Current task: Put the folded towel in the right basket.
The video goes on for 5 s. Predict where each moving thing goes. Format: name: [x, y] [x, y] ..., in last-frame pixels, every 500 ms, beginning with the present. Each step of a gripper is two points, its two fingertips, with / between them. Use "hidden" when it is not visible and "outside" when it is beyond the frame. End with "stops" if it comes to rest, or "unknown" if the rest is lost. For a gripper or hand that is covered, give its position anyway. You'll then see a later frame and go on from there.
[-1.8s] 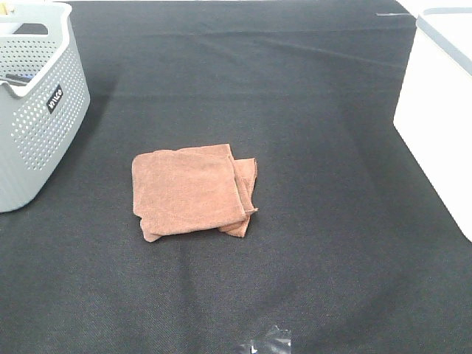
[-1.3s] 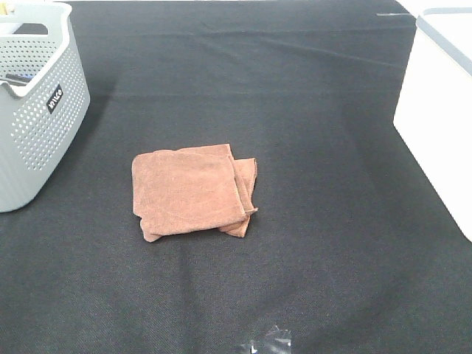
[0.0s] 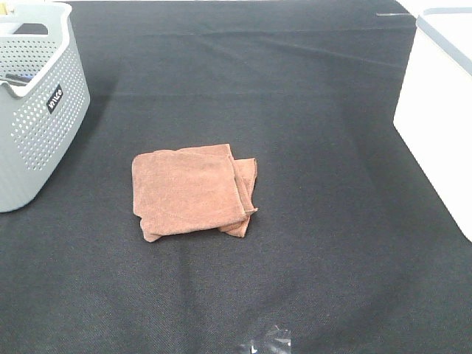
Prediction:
folded orange-brown towel: [193, 192] [193, 192] [193, 192] [193, 192] [193, 192] [193, 192] [193, 192] [193, 192] [176, 195] [171, 198] [211, 112]
black robot gripper: outside outside outside outside outside [274, 116]/[338, 144] [233, 158]/[286, 184] [206, 169]/[256, 194] [164, 191]/[206, 205] [161, 197]/[172, 200] [203, 114]/[210, 115]

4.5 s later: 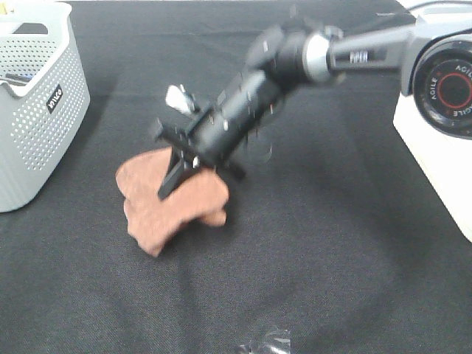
folded orange-brown towel: [171, 198] [213, 106] hidden hidden hidden hidden hidden hidden hidden hidden hidden
black robot gripper: [161, 198]/[170, 199] [206, 108]/[212, 109] outside outside outside outside outside outside outside outside outside

